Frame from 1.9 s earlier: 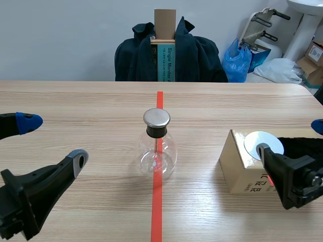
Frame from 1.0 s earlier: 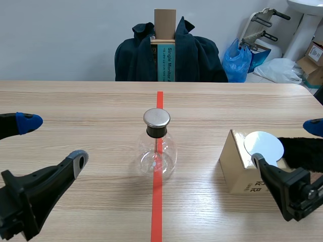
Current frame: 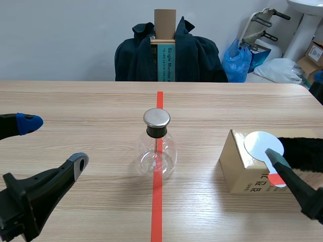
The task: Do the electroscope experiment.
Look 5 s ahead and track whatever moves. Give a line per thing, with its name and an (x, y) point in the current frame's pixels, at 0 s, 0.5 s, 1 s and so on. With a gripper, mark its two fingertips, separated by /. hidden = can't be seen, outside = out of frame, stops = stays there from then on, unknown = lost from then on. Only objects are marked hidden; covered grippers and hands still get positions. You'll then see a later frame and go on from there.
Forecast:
white round paddle with red-taped handle: (267, 155) (267, 155) (267, 155) (267, 155) (267, 155) (267, 155) (267, 155) (265, 154) (272, 162) (303, 105) hidden
robot's left gripper: (39, 125)/(81, 154) (39, 125)/(81, 154) (39, 125)/(81, 156) (39, 125)/(81, 156) (39, 125)/(81, 156) (39, 125)/(81, 156) (39, 125)/(81, 156) (39, 125)/(81, 156) (37, 126)/(79, 155) (48, 152)/(61, 163) (58, 149)/(58, 149)
robot's right gripper: (272, 150)/(321, 80) (312, 204)/outside (285, 215)/outside (262, 203)/(299, 165) (263, 202)/(286, 164) (263, 191)/(284, 153) (267, 182)/(275, 166) (273, 172)/(274, 172) (283, 182)/(283, 182) (316, 138)/(317, 137) outside

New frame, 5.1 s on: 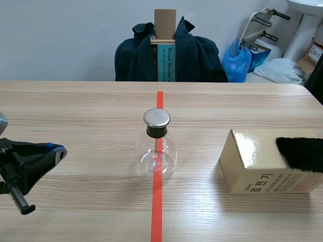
white round paddle with red-taped handle: hidden hidden hidden (268, 28) (240, 51) (205, 80) (169, 102) (159, 110) (160, 112) (163, 112) (165, 113)
robot's left gripper: (62, 150)/(62, 150) (102, 159)/(102, 159) (123, 162)/(123, 162) (128, 165)/(128, 165) stops
robot's right gripper: outside outside outside (304, 30)/(305, 29) (209, 68)/(209, 67) (194, 108)/(194, 108) (182, 116)/(182, 115) (174, 124)/(174, 123) (175, 125)/(175, 124) (193, 115)/(193, 115) (202, 112)/(202, 112)

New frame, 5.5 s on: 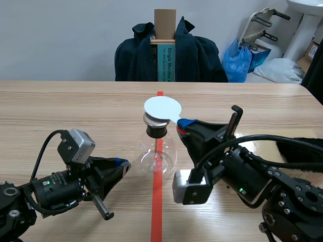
white round paddle with red-taped handle: (167, 113) (158, 117) (165, 114) (193, 93) hidden hidden hidden hidden hidden (306, 150) (309, 155)
robot's left gripper: (127, 164)/(127, 164) (127, 164)/(127, 164) (127, 164)/(127, 164) (127, 164)/(127, 164) (127, 164)/(127, 164) (127, 164)/(127, 164) (89, 124)/(106, 146) (42, 97)/(64, 152) (44, 118)/(64, 172) stops
robot's right gripper: (179, 125)/(179, 124) (173, 130)/(173, 129) (178, 126)/(178, 125) (204, 110)/(204, 109) (240, 48)/(241, 47) outside outside outside outside outside outside

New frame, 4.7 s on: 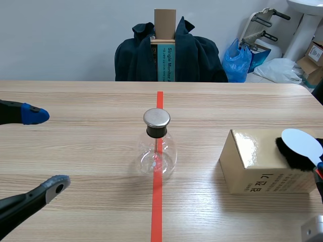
white round paddle with red-taped handle: (306, 150) (314, 155) (308, 157) (303, 159) (306, 160) (308, 161) (303, 160) (311, 159) (308, 155) (320, 131) hidden
robot's left gripper: (44, 119)/(64, 172) (44, 119)/(64, 172) (44, 119)/(64, 172) (44, 121)/(64, 175) (44, 121)/(64, 175) (44, 122)/(64, 175) (44, 125)/(64, 178) (44, 125)/(64, 178) (44, 125)/(64, 178) (43, 127)/(63, 179) (44, 139)/(50, 152)
robot's right gripper: outside (317, 178)/(318, 177) outside (320, 177)/(321, 177) outside (316, 184)/(316, 184) outside outside (318, 183)/(318, 182) outside outside

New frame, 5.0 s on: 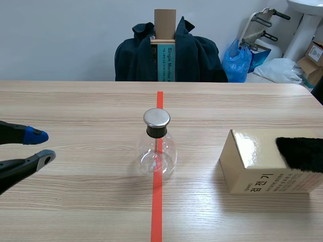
white round paddle with red-taped handle: hidden hidden hidden hidden hidden (190, 94) (174, 105) (162, 109) (178, 105) (198, 101) (177, 110)
robot's left gripper: (44, 139)/(50, 152) (58, 146)/(58, 146) (111, 154)/(111, 154) (122, 156)/(122, 156) stops
robot's right gripper: outside outside outside outside (213, 27)/(214, 26) (200, 110)/(200, 109) (181, 119)/(182, 119) (171, 124)/(171, 123) (187, 118)/(187, 117) (206, 113)/(206, 113) (188, 121)/(188, 120)

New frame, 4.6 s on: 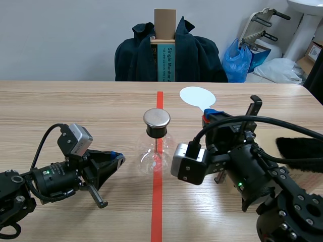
white round paddle with red-taped handle: (200, 101) (172, 112) (164, 118) (169, 117) (189, 112) (188, 112) (171, 116) stops
robot's right gripper: (205, 114)/(206, 113) (182, 126)/(182, 125) (173, 134)/(174, 133) (177, 132)/(177, 132) (198, 124)/(198, 123) (202, 123)/(202, 122) (182, 130)/(182, 129) stops

